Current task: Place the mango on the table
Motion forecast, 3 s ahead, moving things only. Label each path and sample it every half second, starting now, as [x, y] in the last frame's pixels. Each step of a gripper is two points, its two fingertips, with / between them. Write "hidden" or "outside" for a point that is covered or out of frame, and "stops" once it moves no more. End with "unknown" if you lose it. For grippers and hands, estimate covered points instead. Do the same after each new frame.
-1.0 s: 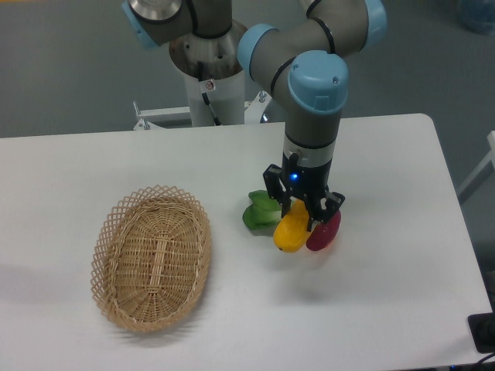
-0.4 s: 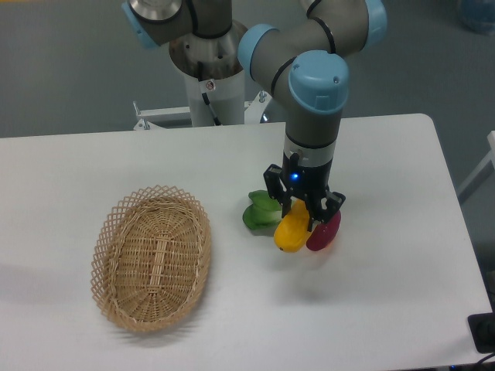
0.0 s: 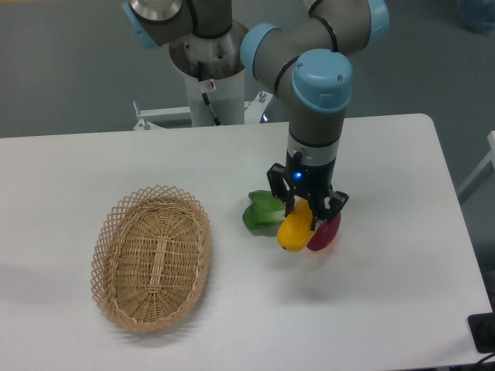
yellow mango: [296, 226] [295, 237] [270, 262] [251, 266] [244, 268] stops
gripper: [310, 224]/[294, 216] [308, 233]/[291, 226] [282, 261]/[265, 256] [262, 261]/[244, 257] [255, 265]/[237, 261] [259, 266]/[233, 260] [271, 269]/[229, 260]

